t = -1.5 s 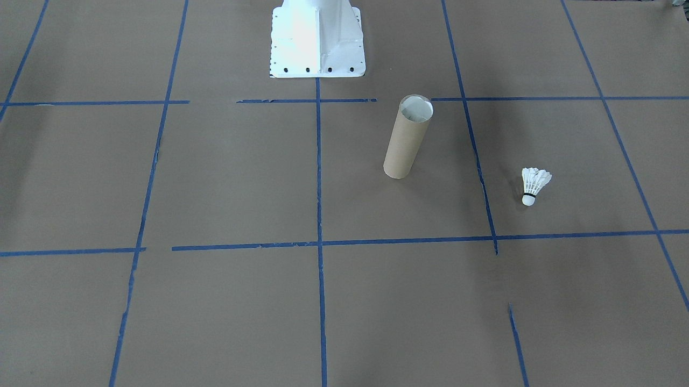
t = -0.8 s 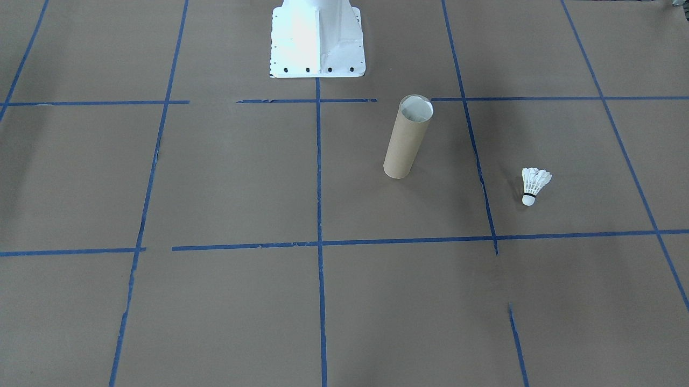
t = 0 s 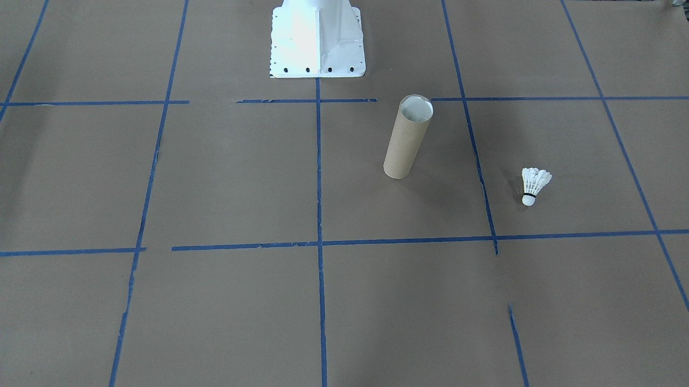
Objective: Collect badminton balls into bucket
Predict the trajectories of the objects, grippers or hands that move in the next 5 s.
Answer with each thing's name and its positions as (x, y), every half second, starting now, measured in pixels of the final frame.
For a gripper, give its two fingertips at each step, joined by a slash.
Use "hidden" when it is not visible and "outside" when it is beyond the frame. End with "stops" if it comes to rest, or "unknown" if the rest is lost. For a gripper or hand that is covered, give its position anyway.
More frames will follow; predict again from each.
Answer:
white badminton shuttlecock: (534, 184) (534, 184) (534, 184) (534, 184) (534, 184) (534, 184) (534, 184) (527, 176) (517, 164) (501, 145) (478, 116)
black two-finger gripper: outside outside outside (595, 151)/(599, 155) (572, 161)/(574, 166) (548, 171)/(550, 177) (539, 182)/(542, 190) (528, 177)/(532, 184) (517, 162)/(520, 167) (499, 141)/(502, 143) (471, 110)/(474, 111)

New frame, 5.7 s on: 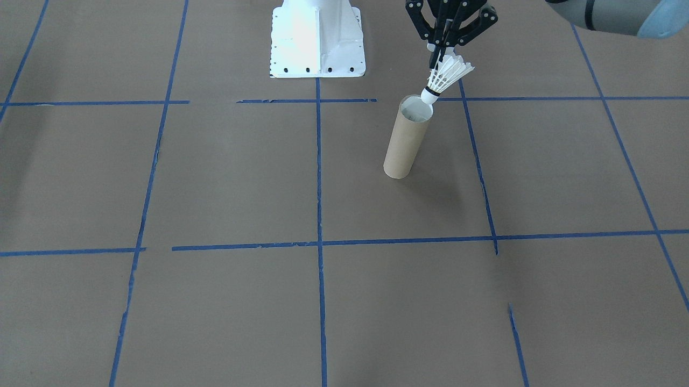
white badminton shuttlecock: (447, 75) (445, 82) (444, 89) (442, 95) (439, 94) (434, 90) (423, 103) (416, 111) stops
black two-finger gripper: (432, 67)/(436, 67) (431, 73)/(435, 74) (429, 80)/(434, 81) (428, 85)/(433, 88) (425, 87)/(430, 89) (420, 84)/(425, 86) (414, 82)/(423, 86) (407, 77)/(427, 86) (416, 76)/(459, 94) (490, 116)/(547, 134) outside

